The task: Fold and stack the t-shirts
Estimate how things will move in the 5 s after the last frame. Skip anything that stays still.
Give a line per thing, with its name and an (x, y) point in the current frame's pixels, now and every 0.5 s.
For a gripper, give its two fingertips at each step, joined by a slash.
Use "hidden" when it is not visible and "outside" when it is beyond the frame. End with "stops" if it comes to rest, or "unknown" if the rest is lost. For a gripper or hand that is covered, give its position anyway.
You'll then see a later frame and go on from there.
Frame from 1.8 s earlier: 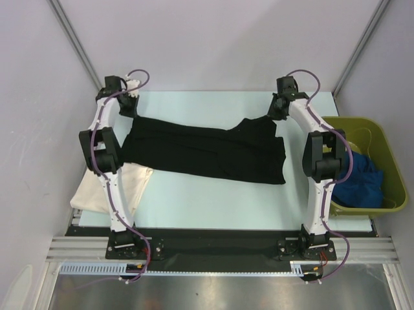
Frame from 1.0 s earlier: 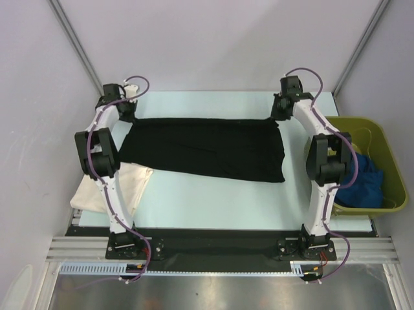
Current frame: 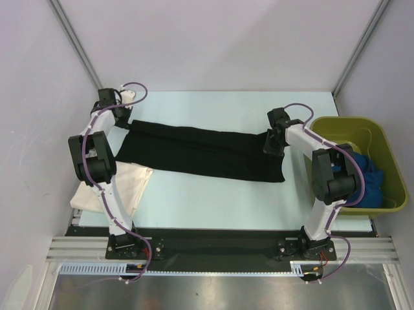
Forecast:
robot's left gripper: (126, 125)/(126, 125) (119, 126)/(133, 132) (133, 116)/(142, 120) (131, 135)/(141, 138) (131, 131)/(141, 134) (146, 127)/(156, 131) (201, 138)/(207, 147) (226, 160)/(229, 171) (221, 163)/(224, 172) (223, 161)/(225, 166) (223, 162)/(225, 169)
robot's right gripper: (268, 157)/(268, 157) (264, 155)/(273, 158) (257, 126)/(263, 128) (246, 136)/(248, 136) (246, 132)/(246, 132) (225, 159)/(230, 159) (258, 157)/(265, 158) (267, 170)/(273, 172) (267, 172)/(269, 172) (269, 169)/(269, 169) (269, 169)/(269, 169)

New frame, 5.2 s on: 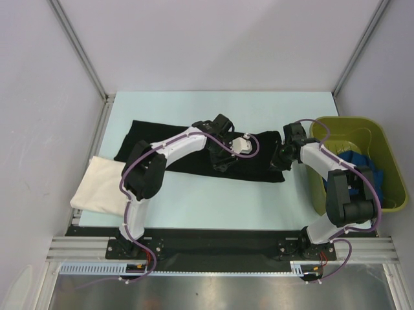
robot's left gripper: (224, 162)/(225, 171) (224, 168)/(225, 172) (227, 168)/(227, 169) (228, 162)/(228, 162) (221, 162)/(221, 162) (221, 159)/(221, 159) (223, 148)/(223, 148) (221, 140)/(226, 146) (193, 119)/(205, 128) (138, 119)/(155, 122) (145, 124)/(145, 124)
robot's right gripper: (269, 169)/(269, 169) (270, 169)/(270, 169) (270, 168)/(270, 168) (271, 168)/(271, 168) (268, 174)/(268, 174) (267, 174)/(267, 174) (267, 154)/(267, 154) (269, 146)/(274, 150) (274, 140)/(279, 143) (274, 145)/(274, 145) (276, 147)/(276, 147)

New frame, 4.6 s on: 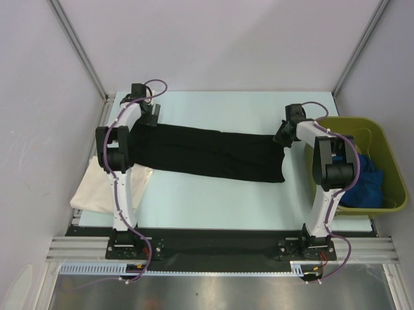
black t-shirt: (204, 152) (204, 152) (204, 152) (204, 152) (204, 152) (205, 150) (212, 143) (219, 152) (226, 165) stops
robot's left gripper: (136, 123)/(153, 126) (145, 124)/(145, 124) (137, 123)/(145, 124) (126, 118)/(140, 120) (134, 125)/(139, 126) (150, 133)/(150, 133) (177, 149)/(177, 149) (186, 180)/(186, 180) (186, 209)/(186, 209) (181, 209)/(184, 211) (172, 196)/(178, 203)
robot's right gripper: (275, 145)/(275, 145) (277, 147)/(277, 147) (274, 140)/(278, 142) (278, 143)/(287, 146) (275, 174)/(281, 176) (278, 159)/(278, 159) (277, 126)/(277, 126) (272, 115)/(272, 115) (264, 106)/(264, 106) (261, 98)/(267, 102) (275, 80)/(283, 85)

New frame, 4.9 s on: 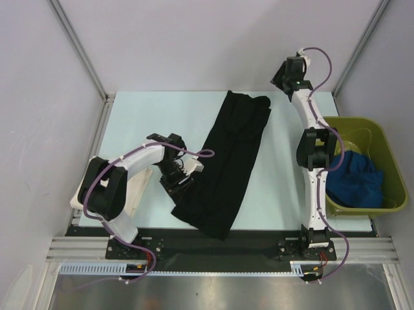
black t-shirt: (226, 165) (228, 164) (229, 164) (231, 163) (231, 163) (231, 163) (231, 160) (233, 151) (234, 141) (235, 137) (235, 137)
robot's left gripper: (173, 197)/(178, 204) (176, 197)/(182, 205) (190, 207)/(190, 207) (190, 202)/(194, 210) (176, 187)/(175, 204) (198, 204)/(188, 218) (199, 211)/(195, 215) (204, 200)/(204, 200) (213, 150)/(213, 150) (215, 136)/(215, 136) (205, 114)/(213, 126)
robot's right gripper: (274, 81)/(281, 86) (269, 99)/(275, 104) (265, 102)/(265, 102) (265, 87)/(272, 94) (258, 104)/(270, 110) (245, 212)/(258, 214) (238, 227)/(242, 228) (245, 206)/(245, 206) (258, 157)/(258, 157) (259, 149)/(259, 149) (265, 129)/(273, 134)

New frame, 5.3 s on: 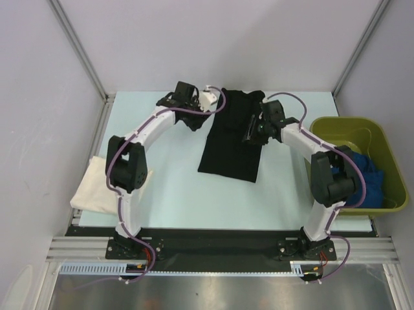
black t-shirt: (235, 137) (235, 137) (235, 137) (232, 145) (229, 153) (227, 160) (227, 157) (226, 154) stops
robot's left gripper: (195, 119)/(202, 127) (207, 171)/(208, 182) (206, 166)/(206, 172) (204, 176)/(204, 176) (193, 193)/(193, 193) (204, 139)/(204, 139) (206, 127)/(206, 128) (188, 121)/(199, 128) (193, 147)/(207, 150) (208, 150)/(213, 150) (209, 150)/(209, 150)
robot's right gripper: (244, 139)/(249, 141) (251, 177)/(260, 180) (249, 178)/(253, 179) (252, 184)/(252, 184) (253, 202)/(253, 202) (258, 150)/(258, 150) (255, 138)/(260, 142) (253, 132)/(264, 138) (250, 150)/(262, 156) (248, 154)/(249, 155) (248, 153)/(258, 161)

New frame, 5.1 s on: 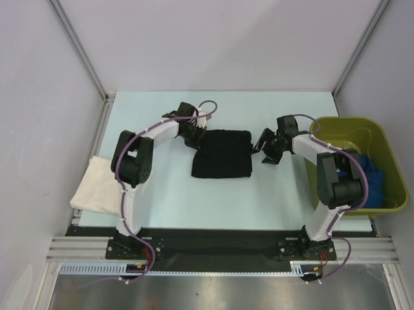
black t-shirt: (223, 154) (196, 168) (176, 183) (148, 195) (126, 192) (112, 190) stops
robot's left gripper: (204, 151)/(204, 151) (175, 164)/(175, 164) (155, 176)/(155, 176) (131, 180)/(131, 180) (108, 175)/(108, 175) (90, 173)/(90, 173) (87, 171)/(91, 178) (77, 153)/(85, 160) (135, 167)/(141, 174) (144, 170)/(150, 177) (146, 171)/(153, 177)
robot's right gripper: (251, 153)/(262, 161) (258, 157)/(270, 165) (259, 157)/(271, 164) (259, 156)/(272, 164) (260, 158)/(273, 165) (262, 160)/(275, 168) (264, 161)/(277, 168) (264, 161)/(277, 168) (265, 162)/(278, 169) (267, 162)/(281, 169) (269, 163)/(282, 170)

